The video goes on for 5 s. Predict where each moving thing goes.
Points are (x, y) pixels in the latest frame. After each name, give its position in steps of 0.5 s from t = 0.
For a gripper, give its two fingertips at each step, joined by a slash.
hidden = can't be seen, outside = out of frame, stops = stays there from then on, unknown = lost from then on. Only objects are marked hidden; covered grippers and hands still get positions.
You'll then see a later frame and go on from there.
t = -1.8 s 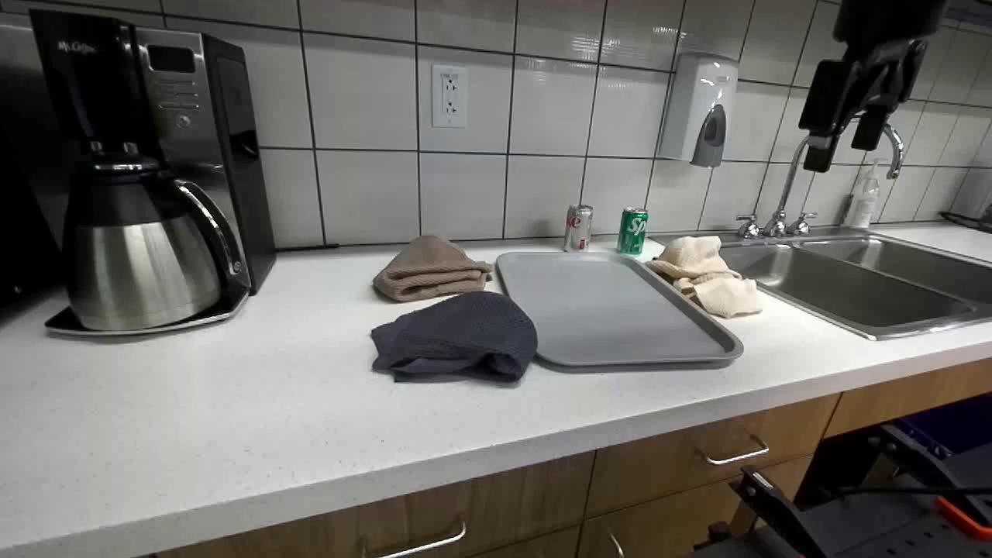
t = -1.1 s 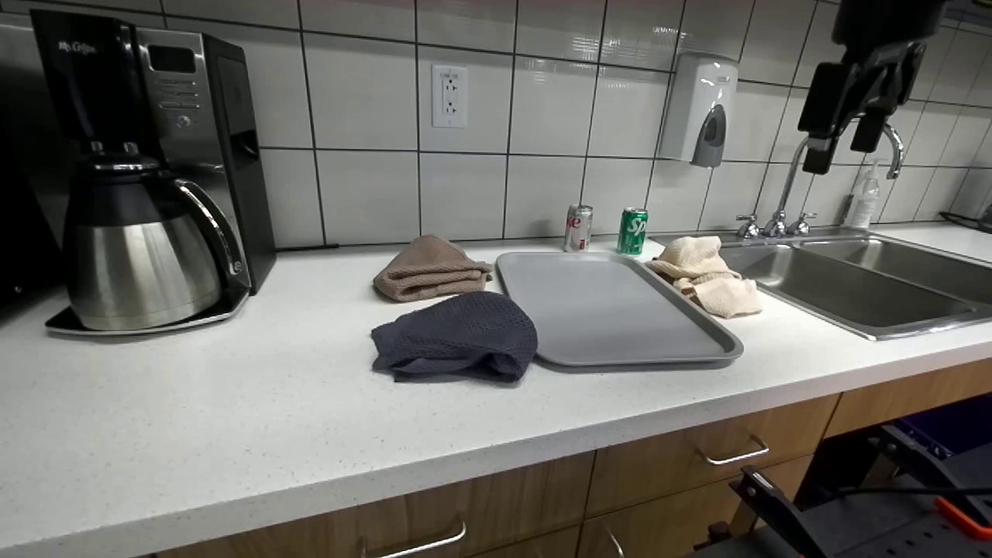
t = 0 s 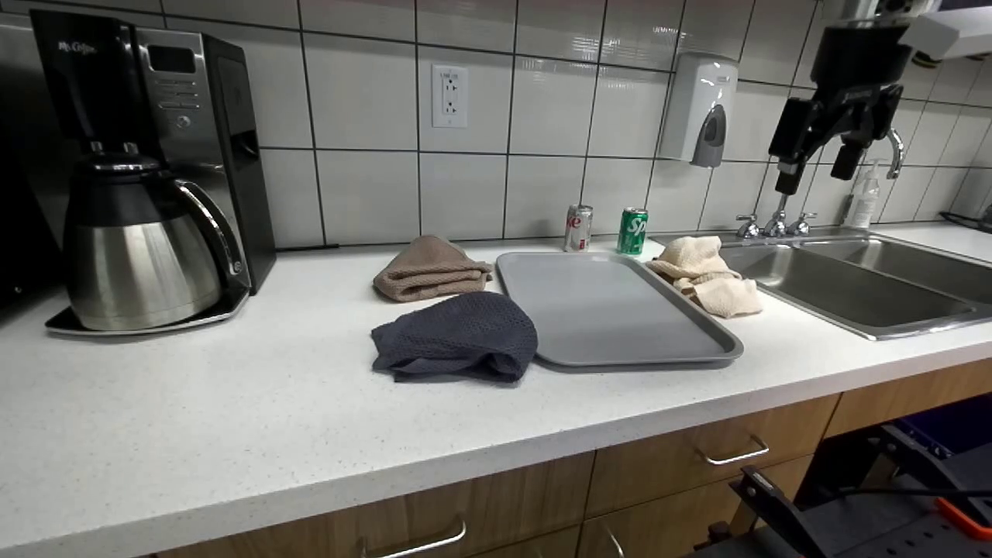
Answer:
gripper: (836, 177)/(788, 192) (831, 192)/(783, 205) (820, 202)/(774, 214) (798, 209)/(756, 221) (768, 224)/(727, 233) (747, 248)/(706, 255) (743, 269)/(704, 276) (743, 280)/(704, 287) (737, 285)/(701, 292) (718, 288)/(704, 291) (715, 278)/(711, 279)

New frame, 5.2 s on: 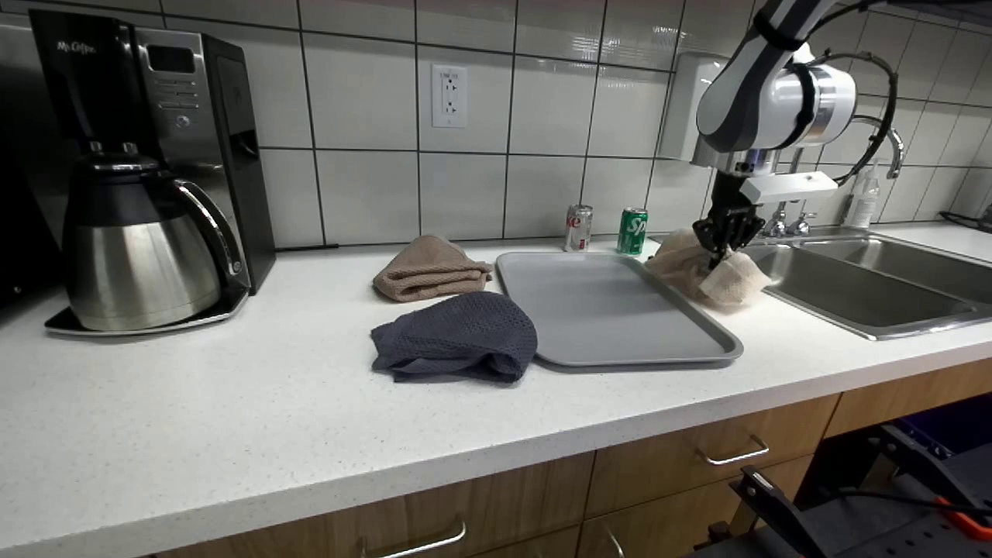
cream towel: (710, 268) (720, 245) (716, 219) (696, 213) (682, 231) (668, 249) (656, 260) (645, 266) (641, 274) stops
gripper: (720, 269)/(716, 270) (735, 242)/(731, 243) (736, 209)/(732, 210) (711, 206)/(707, 207) (694, 225)/(691, 227) (683, 249)/(680, 250) (665, 256)/(662, 258) (654, 261)/(650, 263) (654, 265)/(646, 269) (664, 245)/(638, 259) (674, 229)/(642, 245)

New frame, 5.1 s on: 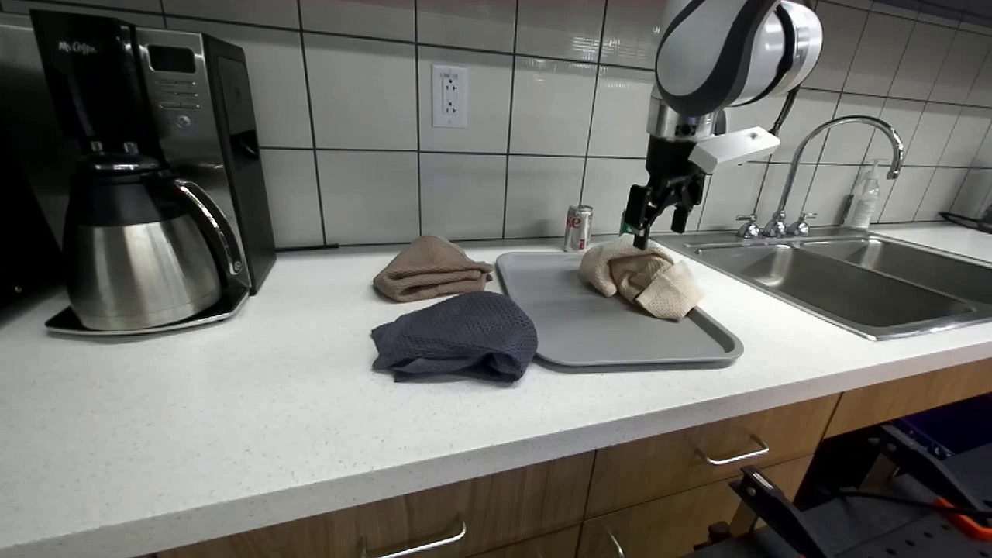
gripper: (675, 231)/(642, 247) (674, 232)/(642, 248) (674, 232)/(642, 249) (666, 231)/(636, 251) (643, 229)/(613, 250) (609, 223)/(577, 244) (575, 225)/(543, 246) (548, 229)/(516, 253) (527, 238)/(494, 261) (514, 255)/(483, 279) (514, 270)/(488, 296)

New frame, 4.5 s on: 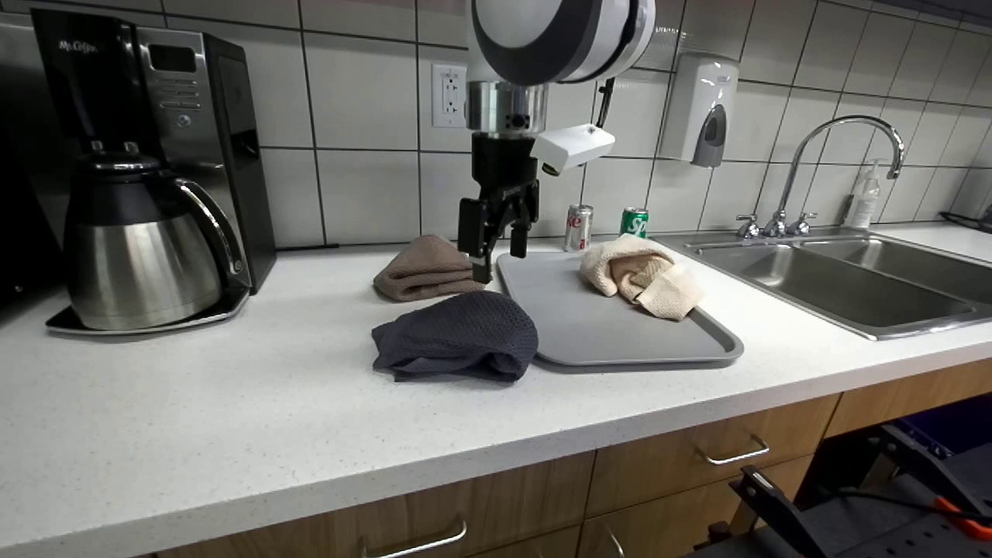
dark navy towel: (459, 338) (459, 338) (459, 338) (459, 338) (459, 343) (457, 340) (454, 335) (453, 332) (452, 311) (452, 281) (470, 256)
gripper: (514, 256)/(484, 281) (514, 271)/(487, 297) (506, 284)/(482, 312) (507, 311)/(485, 341) (504, 327)/(484, 359) (504, 325)/(485, 356) (498, 335)/(487, 353) (493, 340)/(491, 344) (483, 314)/(481, 317) (484, 274)/(482, 278) (498, 247)/(496, 250)

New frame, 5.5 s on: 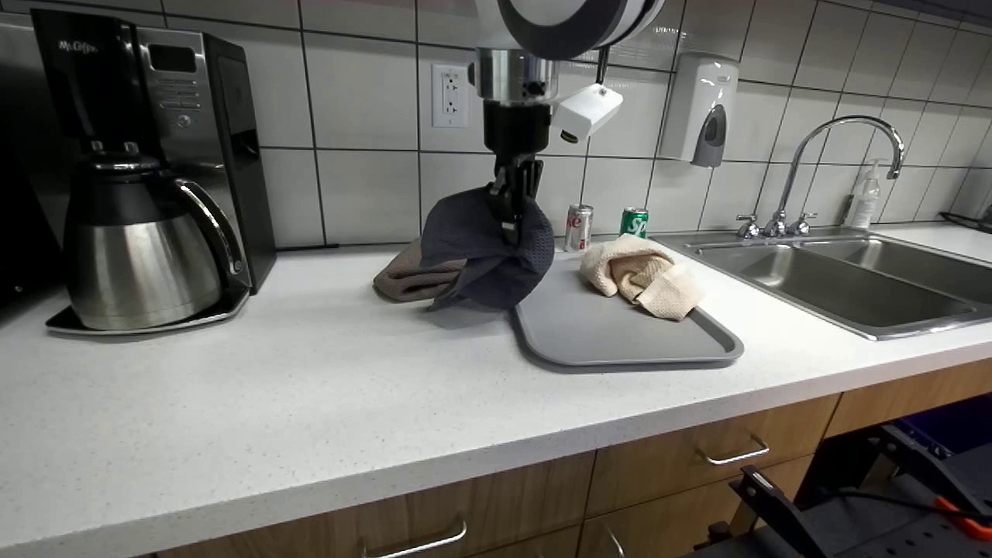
dark navy towel: (488, 250) (534, 249) (589, 255) (617, 267) (626, 282) (632, 296) (622, 299) (620, 303) stops
gripper: (514, 239)/(512, 242) (557, 239)/(554, 243) (617, 244)/(614, 248) (654, 256)/(652, 259) (664, 275)/(661, 279) (658, 292)/(656, 296) (644, 296)/(639, 301) (634, 271)/(616, 294) (628, 231)/(604, 262) (627, 222)/(602, 253) (607, 212)/(581, 242)

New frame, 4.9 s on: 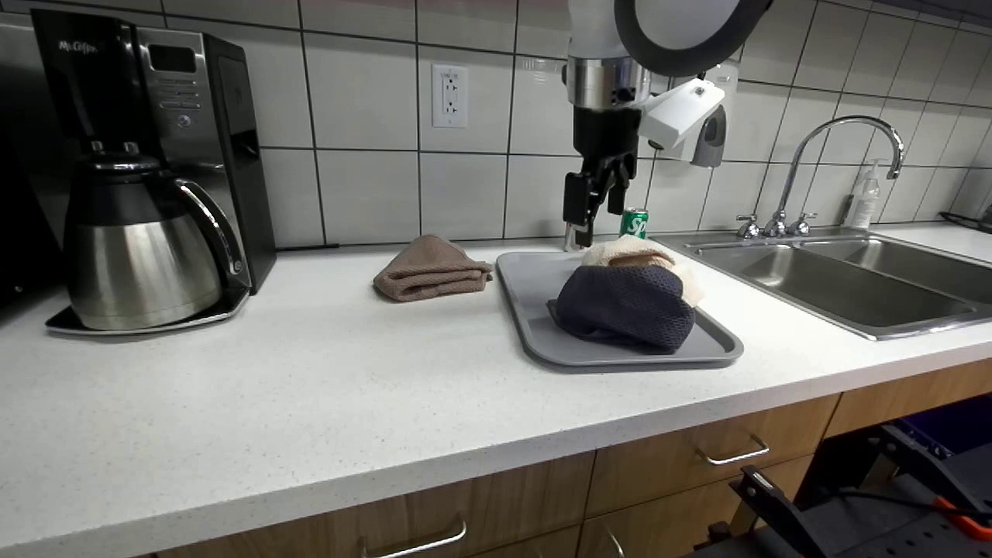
gripper: (611, 213)/(585, 243) (577, 216)/(548, 243) (540, 224)/(510, 249) (505, 225)/(478, 251) (480, 224)/(463, 248) (456, 226)/(446, 251) (450, 238)/(443, 263) (448, 250)/(445, 275) (443, 258)/(441, 283) (437, 263)/(436, 288) (439, 266)/(437, 290)

